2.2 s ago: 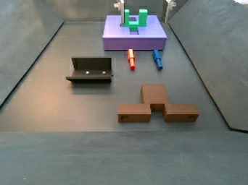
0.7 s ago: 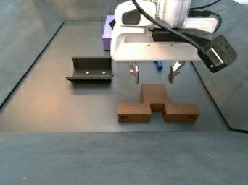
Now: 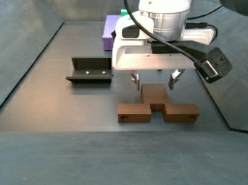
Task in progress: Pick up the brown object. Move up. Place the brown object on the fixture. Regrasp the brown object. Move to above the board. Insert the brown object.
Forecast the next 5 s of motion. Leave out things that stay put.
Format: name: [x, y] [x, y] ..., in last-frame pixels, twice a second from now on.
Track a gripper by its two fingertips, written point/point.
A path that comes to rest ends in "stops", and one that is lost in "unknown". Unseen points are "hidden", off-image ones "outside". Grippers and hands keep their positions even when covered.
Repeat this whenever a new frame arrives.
brown T-shaped block: [157, 105] [157, 105] [157, 105] [158, 104] [157, 102] [157, 101] [157, 96] [158, 86] [144, 81] [126, 71] [108, 60]
gripper: [137, 87]/[168, 87] [138, 91]/[169, 91] [139, 94]/[169, 93] [146, 91]/[159, 91] [146, 90]/[159, 90] [146, 89]/[159, 89] [146, 81]/[160, 81] [147, 76]/[162, 76] [135, 71]/[149, 72] [119, 57]/[133, 59] [105, 43]/[119, 46]

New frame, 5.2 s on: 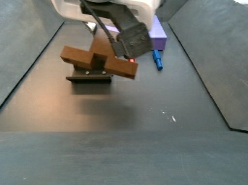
brown T-shaped block: [100, 56] [95, 59] [89, 62] [87, 63] [88, 63] stops
gripper: [101, 39]/[114, 42] [91, 34]/[104, 37] [84, 42]/[96, 44] [83, 46]/[95, 48] [75, 45]/[103, 48] [70, 36]/[99, 41] [65, 34]/[96, 39] [63, 36]/[94, 39] [66, 35]/[97, 37] [70, 28]/[101, 31] [73, 32]/[103, 35]

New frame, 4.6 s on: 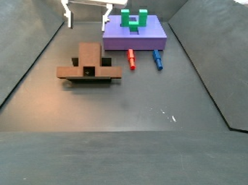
brown T-shaped block: [90, 63] [90, 63] [90, 63] [90, 63] [90, 63] [90, 63] [90, 63] [91, 63] [93, 62] [93, 61] [91, 49]
gripper: [71, 27]/[101, 31] [74, 34]/[103, 37] [77, 44]/[105, 44] [79, 51]/[107, 49] [77, 53]/[104, 51] [76, 52]/[104, 50] [77, 53]/[105, 51] [85, 52]/[97, 51] [86, 51]/[99, 50] [87, 52]/[99, 50] [83, 35]/[96, 34]

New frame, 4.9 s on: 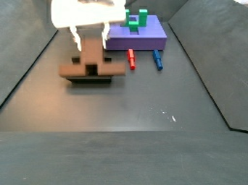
brown T-shaped block: [92, 60] [85, 2] hidden hidden hidden hidden hidden hidden hidden hidden hidden
gripper: [85, 47]/[98, 46] outside outside outside outside outside outside outside outside outside outside

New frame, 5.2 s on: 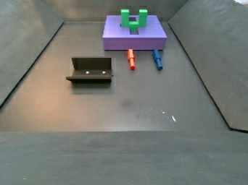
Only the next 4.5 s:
brown T-shaped block: hidden hidden hidden hidden [133, 1] [138, 5] [136, 11] [135, 16] [134, 19] [133, 21]
gripper: outside outside outside outside outside outside outside [134, 3]/[134, 5] [132, 3]/[133, 5] [131, 8]/[130, 11]

